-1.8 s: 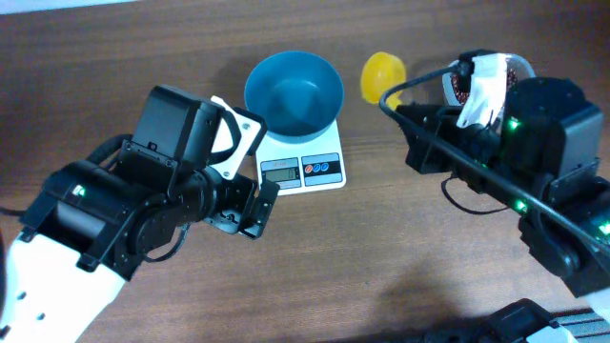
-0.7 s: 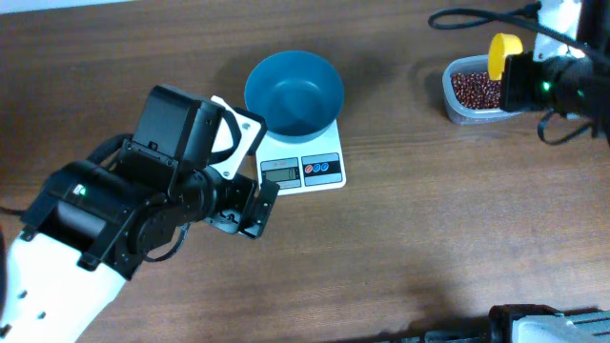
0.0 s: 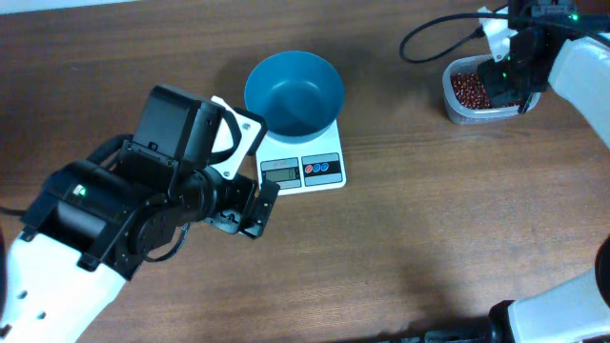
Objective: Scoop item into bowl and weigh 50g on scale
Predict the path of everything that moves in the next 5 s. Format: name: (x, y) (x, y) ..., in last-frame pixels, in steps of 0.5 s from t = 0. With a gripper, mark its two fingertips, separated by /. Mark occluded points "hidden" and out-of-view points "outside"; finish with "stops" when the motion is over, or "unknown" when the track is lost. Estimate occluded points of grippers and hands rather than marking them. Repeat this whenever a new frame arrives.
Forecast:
yellow measuring scoop: hidden hidden hidden hidden hidden hidden (499, 97) (497, 97) (496, 98) (501, 94) (516, 89)
robot's right gripper: (511, 81)/(512, 81) (514, 84)/(514, 84) (517, 88)/(518, 88) (505, 94)/(505, 94) (488, 104)/(488, 104) (492, 106)/(492, 106) (485, 105)/(485, 105) (487, 113)/(489, 115) (490, 107)/(490, 107) (506, 105)/(507, 106) (516, 103)/(516, 103)

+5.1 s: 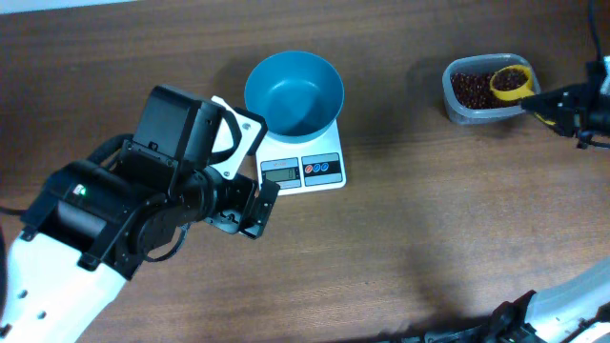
yellow measuring scoop: (518, 89) (527, 75) (503, 62) (376, 71) (324, 61) (324, 60) (327, 59) (330, 70) (333, 78) (334, 73) (336, 68)
robot's right gripper: (525, 102)/(525, 102) (532, 91)/(532, 91) (506, 79)/(506, 79) (393, 88)/(393, 88) (344, 76)/(344, 76) (342, 80)/(342, 80) (344, 75)/(344, 75) (350, 90)/(350, 90) (351, 93)/(351, 93) (349, 86)/(349, 86) (347, 77)/(347, 77)

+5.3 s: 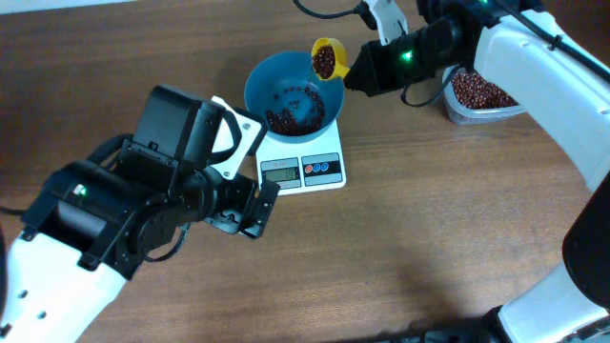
yellow measuring scoop: (336, 65) (321, 73) (322, 73) (322, 72) (322, 67) (322, 61) (320, 59) (319, 51) (318, 49) (318, 53) (315, 55)
robot's right gripper: (347, 80)/(347, 80) (339, 86)/(339, 86) (330, 80)/(330, 80) (328, 87)/(328, 87) (327, 79)/(327, 79) (326, 75)/(327, 75) (326, 80)/(327, 80) (327, 68)/(327, 68) (324, 70)/(325, 70) (321, 65)/(321, 65) (326, 76)/(326, 76)

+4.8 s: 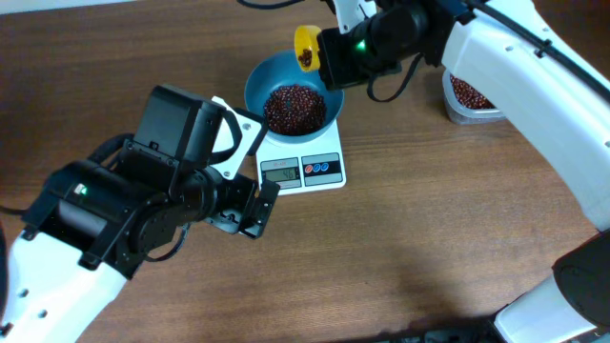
yellow measuring scoop: (315, 52) (315, 59) (316, 61) (320, 63) (318, 61) (312, 59) (310, 53) (311, 48) hidden hidden (491, 91)
robot's right gripper: (324, 73)/(324, 73) (325, 79)/(325, 79) (329, 80)/(329, 80) (333, 87)/(333, 87) (331, 82)/(331, 82) (322, 83)/(323, 83) (327, 78)/(328, 78) (365, 44)/(365, 44) (509, 79)/(509, 79) (483, 98)/(483, 98) (480, 96)/(480, 96)

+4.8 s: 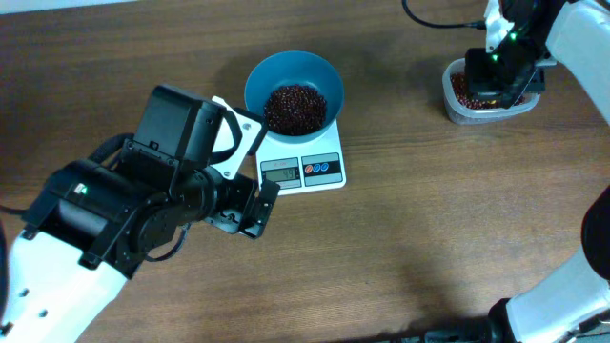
yellow measuring scoop: (492, 91) (490, 92) (489, 93) (489, 91) (496, 82) (433, 52) (327, 54) (314, 50) (317, 51) (315, 55) (298, 64)
robot's right gripper: (481, 95)/(481, 95) (476, 101)/(477, 101) (470, 101)/(470, 102) (481, 103)/(481, 103) (496, 92)/(497, 92) (437, 68)/(437, 68) (332, 76)/(332, 76) (327, 73)/(328, 73) (326, 75)/(327, 75) (327, 75)/(327, 75) (313, 83)/(313, 83)

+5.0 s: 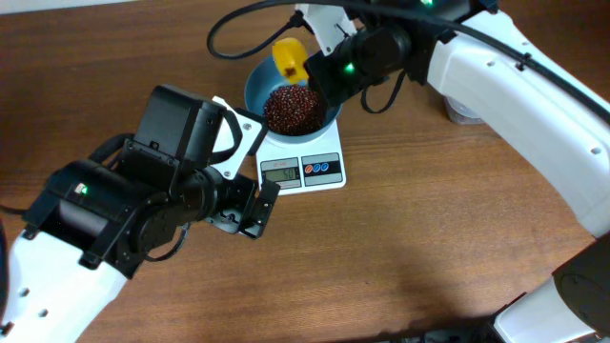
yellow measuring scoop: (298, 64) (355, 25) (506, 54) (539, 62) (574, 54) (570, 80) (479, 137) (461, 173) (477, 185) (483, 193) (480, 203)
robot's right gripper: (313, 83)/(313, 83) (375, 42)/(375, 42) (516, 75)/(516, 75) (540, 75)/(541, 75) (591, 44)/(591, 44) (533, 111)/(533, 111) (467, 164)/(467, 164) (459, 192)/(462, 195) (446, 180)/(474, 216) (445, 202)/(490, 229) (459, 152)/(509, 174)

